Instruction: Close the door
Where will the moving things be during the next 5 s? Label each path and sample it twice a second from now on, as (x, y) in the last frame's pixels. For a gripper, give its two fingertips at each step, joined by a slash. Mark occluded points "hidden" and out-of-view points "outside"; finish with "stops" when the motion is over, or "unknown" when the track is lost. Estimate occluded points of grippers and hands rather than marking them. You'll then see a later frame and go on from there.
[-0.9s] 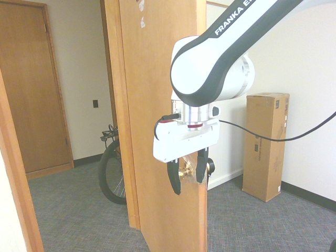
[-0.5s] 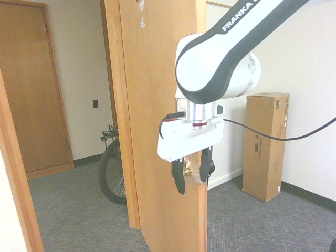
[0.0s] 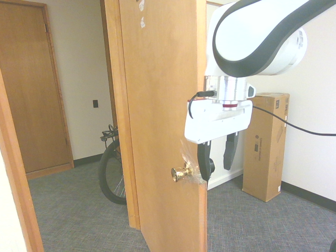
wooden door with brass knob: (167, 122) (167, 122) (167, 122) (167, 122) (160, 122) (139, 122) (101, 120) (87, 120) stops
gripper: (206, 181)/(227, 170) (216, 167)/(237, 160) (237, 153)/(257, 151) (237, 139)/(257, 139) (200, 134)/(219, 138) (148, 131)/(169, 135) (79, 132)/(106, 134) (79, 138)/(105, 136) (101, 148)/(122, 144) (103, 153)/(115, 150) (95, 151)/(99, 150)

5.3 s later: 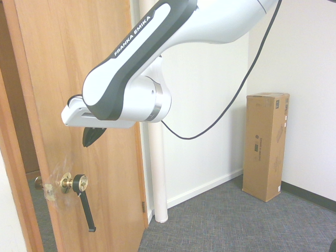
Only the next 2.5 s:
wooden door with brass knob: (88, 120) (86, 120) (83, 120) (79, 121) (75, 122) (72, 123)
gripper: (84, 146)/(87, 147) (69, 139)/(71, 139) (56, 137)/(59, 138) (49, 144)/(51, 145) (41, 151)/(43, 152) (36, 155)/(39, 156)

